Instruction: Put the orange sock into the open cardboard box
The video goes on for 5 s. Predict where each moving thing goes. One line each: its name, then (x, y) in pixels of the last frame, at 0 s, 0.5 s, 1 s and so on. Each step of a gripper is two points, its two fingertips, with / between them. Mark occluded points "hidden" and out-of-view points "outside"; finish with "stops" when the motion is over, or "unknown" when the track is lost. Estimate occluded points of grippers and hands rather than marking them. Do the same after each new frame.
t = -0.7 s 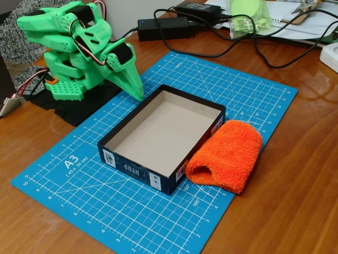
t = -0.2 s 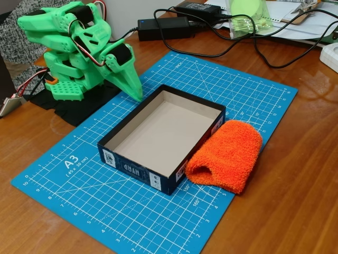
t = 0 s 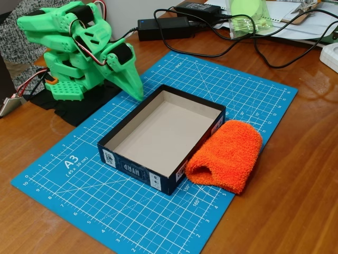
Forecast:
orange sock: (226, 157) (226, 157) (226, 157) (226, 157) (226, 157) (227, 158) (228, 158) (233, 156) (219, 116) (186, 79) (172, 97)
gripper: (141, 99)/(141, 99) (142, 99)/(142, 99) (169, 88)/(173, 87) (184, 135)/(210, 137) (203, 135)/(219, 134) (222, 159)/(249, 156) (225, 161)/(225, 161) (234, 148)/(234, 148) (242, 91)/(242, 91) (184, 53)/(185, 53) (171, 65)/(171, 65)

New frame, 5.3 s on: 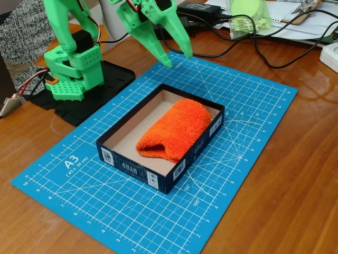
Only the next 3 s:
gripper: (172, 68)/(188, 61) (161, 59)/(169, 56) (138, 85)/(141, 84) (136, 96)/(136, 96) stops

